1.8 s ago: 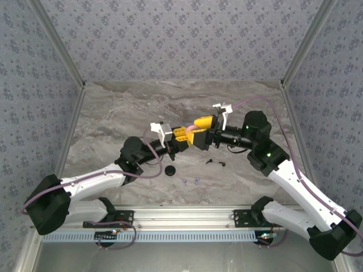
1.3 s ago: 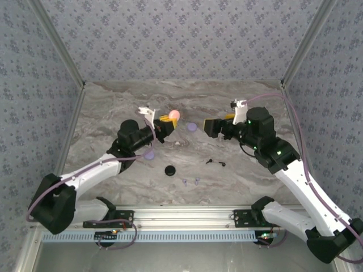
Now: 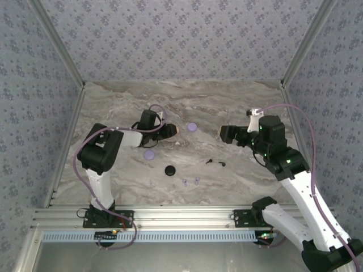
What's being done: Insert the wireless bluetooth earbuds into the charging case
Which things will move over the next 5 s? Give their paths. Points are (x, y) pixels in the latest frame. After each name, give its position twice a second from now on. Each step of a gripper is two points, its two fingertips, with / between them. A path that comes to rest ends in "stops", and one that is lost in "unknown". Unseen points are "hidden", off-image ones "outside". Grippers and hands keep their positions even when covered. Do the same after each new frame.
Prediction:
black round charging case: (170, 170) (170, 170) (170, 170) hidden hidden hidden hidden (189, 138) hidden hidden hidden
robot's left gripper: (171, 132)/(176, 130) (162, 126)/(169, 124) (137, 127)/(150, 125) (120, 131)/(136, 127) (119, 132)/(135, 128) (119, 132)/(135, 128) (123, 132)/(138, 130) (151, 128)/(161, 129) (176, 131)/(181, 136) (191, 135)/(194, 139) (193, 136)/(196, 138)
robot's right gripper: (223, 128)/(243, 128) (219, 136)/(239, 134) (189, 161)/(206, 150) (165, 172)/(181, 161) (166, 174)/(178, 164) (168, 173)/(177, 166) (174, 168)/(181, 162) (190, 139)/(197, 132) (193, 139)/(197, 129) stops

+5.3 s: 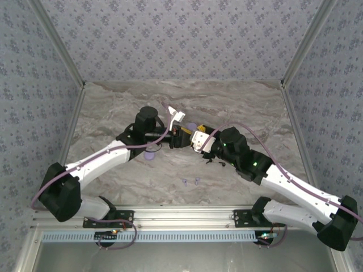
black round charging case: hidden hidden hidden hidden (196, 141) (194, 141) (189, 140) (184, 140) stops
robot's left gripper: (195, 136)/(197, 138) (195, 137)/(197, 138) (192, 136)/(193, 138) (196, 143)/(197, 146) (196, 142)/(197, 145) (195, 142)/(196, 145) (187, 145)/(188, 148) (183, 143)/(184, 146) stops
robot's right gripper: (194, 140)/(198, 130) (194, 141)/(199, 131) (202, 144)/(213, 125) (199, 143)/(206, 129) (200, 139)/(207, 127) (200, 134)/(208, 122) (217, 135)/(229, 132) (223, 160)/(233, 161) (221, 160)/(231, 161) stops

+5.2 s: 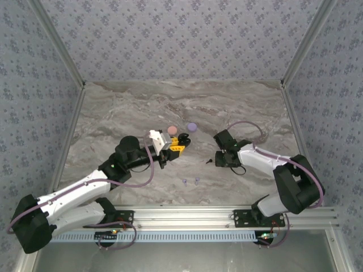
robot's right gripper: (220, 162)/(229, 162) (221, 164)/(230, 165) (220, 162)/(228, 163) (222, 163)/(227, 164) (221, 158)/(224, 158) (209, 135)/(213, 134) (196, 132)/(200, 130) (194, 132)/(198, 130) (192, 133)/(196, 131) stops

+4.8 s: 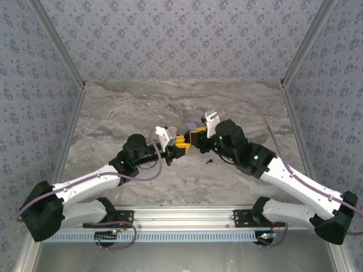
black round charging case: (189, 138) (189, 138) (189, 137) (188, 137) (188, 137) (188, 137) (188, 137) (188, 136) (188, 135) (187, 134) (178, 133)
black earbud: hidden hidden hidden hidden hidden hidden hidden hidden hidden (190, 135) (181, 134)
robot's left gripper: (189, 141)/(190, 144) (189, 142)/(190, 144) (188, 141)/(190, 144) (188, 141)/(189, 144) (188, 141)/(190, 144) (188, 141)/(190, 144) (187, 141)/(189, 144) (187, 140)/(189, 143) (188, 139)/(189, 142) (187, 137)/(189, 140) (176, 137)/(178, 139)
robot's right gripper: (191, 133)/(195, 132) (191, 133)/(195, 132) (192, 132)/(196, 131) (192, 132)/(196, 131) (193, 132)/(197, 131) (191, 133)/(195, 132) (190, 133)/(194, 132) (189, 133)/(194, 131) (189, 133)/(195, 131) (194, 128)/(204, 126) (209, 152)/(219, 152)

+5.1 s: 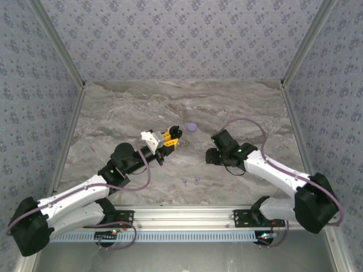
black round charging case: (175, 133) (175, 133) (175, 133) (175, 133) (174, 133) (177, 135) (183, 137) (187, 135) stops
black earbud: (179, 133) (179, 133) (179, 134) (178, 134) (178, 134) (180, 135) (186, 138) hidden hidden hidden hidden
robot's left gripper: (175, 136)/(177, 139) (174, 137)/(176, 139) (174, 137)/(176, 139) (174, 137)/(176, 139) (173, 137)/(176, 139) (174, 137)/(176, 139) (182, 140)/(184, 142) (187, 138)/(189, 141) stops
robot's right gripper: (209, 157)/(219, 158) (208, 158)/(216, 160) (205, 157)/(211, 158) (204, 157)/(209, 158) (205, 158)/(209, 158) (200, 150)/(204, 150) (203, 124)/(207, 123) (188, 128)/(192, 126) (186, 130)/(189, 128) stops

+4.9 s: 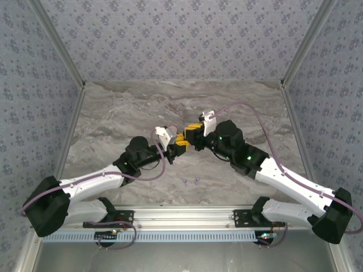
robot's left gripper: (188, 138)/(189, 141) (188, 138)/(190, 141) (188, 137)/(190, 140) (189, 136)/(191, 139) (190, 137)/(191, 139) (190, 136)/(191, 138) (190, 137)/(192, 139) (186, 136)/(188, 138) (181, 136)/(183, 138) stops
robot's right gripper: (185, 129)/(189, 127) (185, 129)/(189, 127) (185, 128)/(189, 126) (186, 127)/(190, 125) (187, 126)/(191, 124) (187, 126)/(191, 124) (188, 127)/(192, 125) (205, 122)/(209, 121) (216, 155)/(220, 155) (216, 160)/(221, 161) (215, 161)/(221, 161)

